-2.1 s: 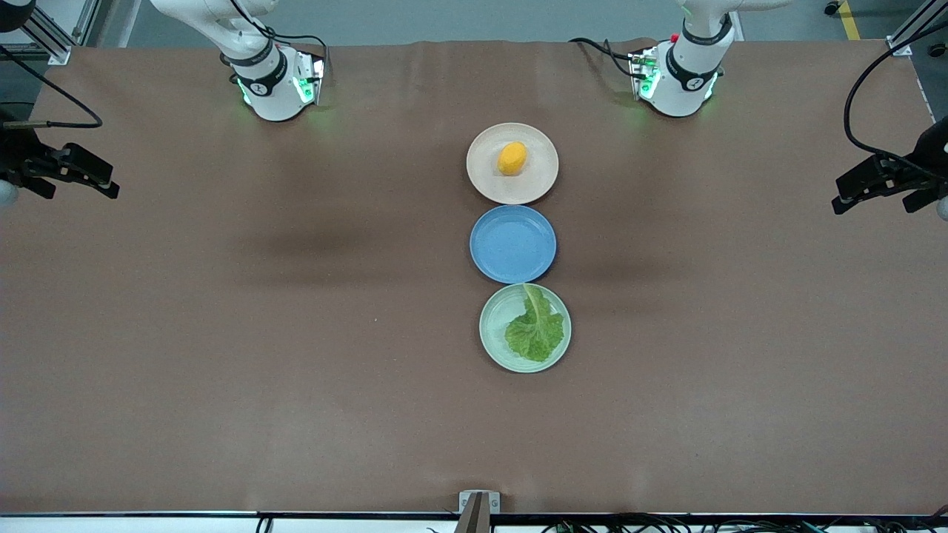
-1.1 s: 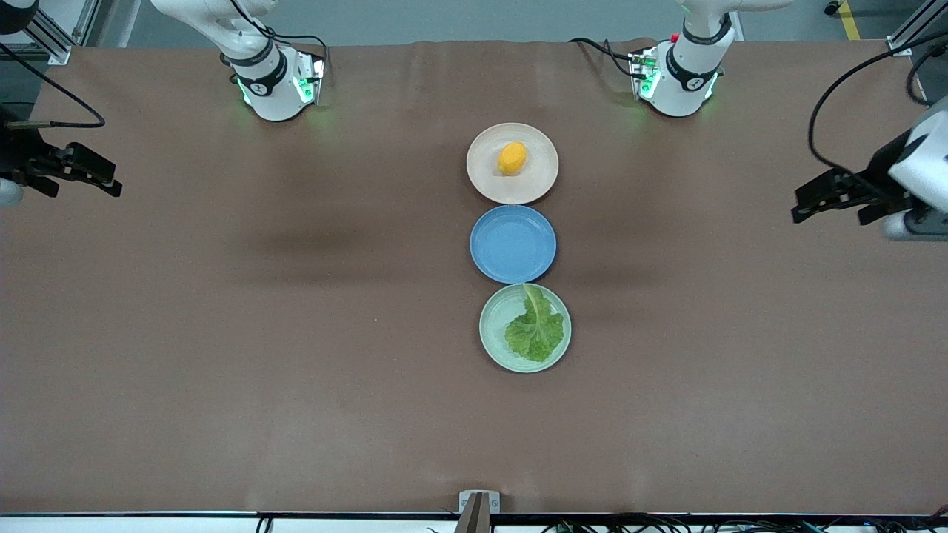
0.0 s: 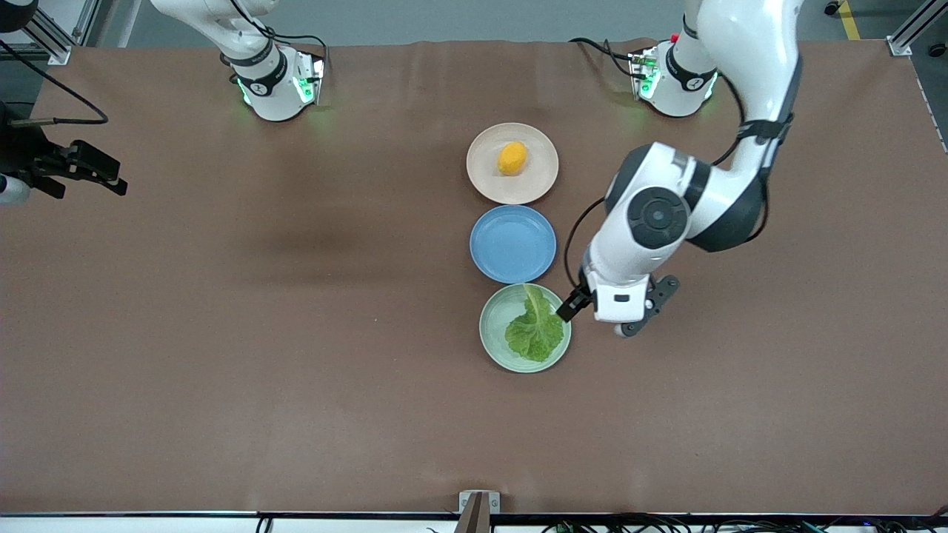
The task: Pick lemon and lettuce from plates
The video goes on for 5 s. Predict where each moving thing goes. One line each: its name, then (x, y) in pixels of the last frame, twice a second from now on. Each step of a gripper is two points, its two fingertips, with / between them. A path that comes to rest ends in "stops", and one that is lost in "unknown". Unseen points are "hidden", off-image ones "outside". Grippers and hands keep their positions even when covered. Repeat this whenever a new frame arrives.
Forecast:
green lettuce leaf: (535, 327) (535, 327) (535, 327) (535, 327) (535, 332) (534, 332) (533, 330) (534, 328) (573, 318) (635, 289) (657, 272)
robot's left gripper: (570, 310)/(601, 279) (524, 328)/(541, 292) (520, 335)/(535, 300) (523, 339)/(537, 306) (522, 342)/(534, 313) (522, 339)/(532, 316) (523, 331)/(526, 325) (523, 329)/(524, 327) (571, 319)/(572, 317) (630, 284)/(632, 282) (652, 268)/(653, 266)
robot's right gripper: (65, 193)/(123, 190) (66, 191)/(123, 188) (67, 194)/(124, 192) (92, 216)/(145, 214) (204, 192)/(252, 205) (336, 163)/(381, 182) (453, 150)/(491, 166) (478, 150)/(513, 165) (488, 149)/(521, 165) (494, 151)/(524, 167) (495, 153)/(524, 169)

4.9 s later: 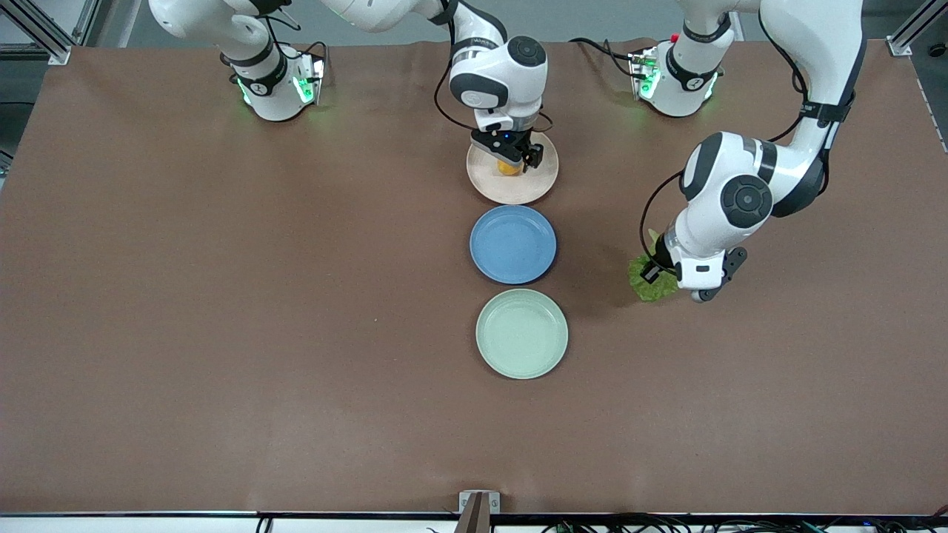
yellow lemon: (512, 157) (512, 157) (511, 161) (498, 191) (429, 236) (344, 267) (296, 286) (278, 290) (269, 288) stops
green lettuce leaf: (655, 272) (668, 271) (672, 279) (674, 285) stops
robot's left gripper: (649, 269)/(650, 267) (662, 267)/(663, 266) (666, 274)/(667, 272) (665, 282)/(674, 274) (670, 305)/(697, 280) (685, 284)/(727, 272) (733, 255)/(781, 248) (795, 219)/(850, 213) (817, 217)/(876, 212) stops
robot's right gripper: (494, 153)/(524, 169) (496, 153)/(524, 168) (500, 157)/(520, 168) (490, 186)/(511, 196) (422, 236)/(446, 245) (325, 266)/(349, 272) (281, 285)/(306, 288) (261, 293)/(285, 294) (253, 291)/(277, 290) (247, 289)/(281, 288) (220, 287)/(262, 285)

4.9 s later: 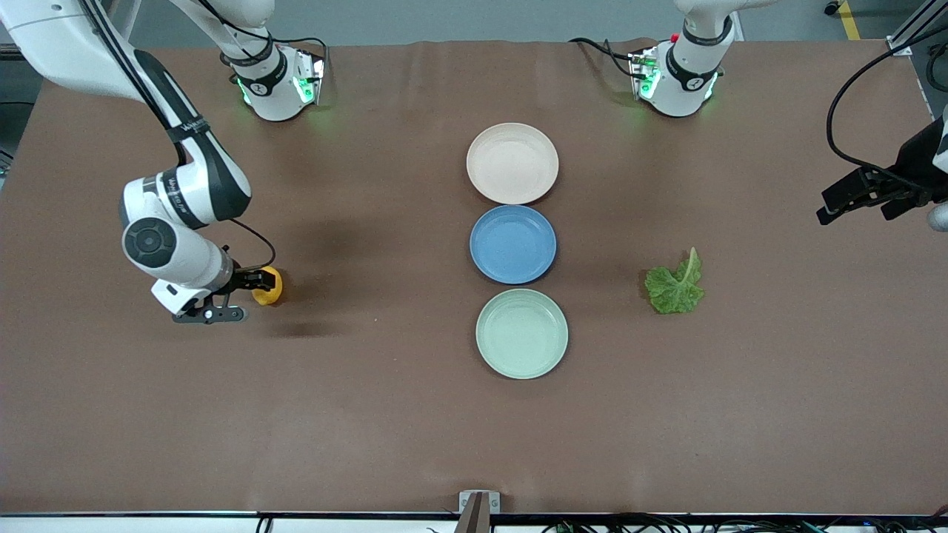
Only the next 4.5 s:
robot's right gripper: (223, 288)/(265, 287) (184, 287)/(229, 286) (138, 266)/(188, 267) (89, 224)/(144, 226) (61, 211)/(121, 214) (59, 205)/(119, 207) (66, 194)/(125, 196) (66, 180)/(126, 182) (57, 172)/(118, 174) unknown

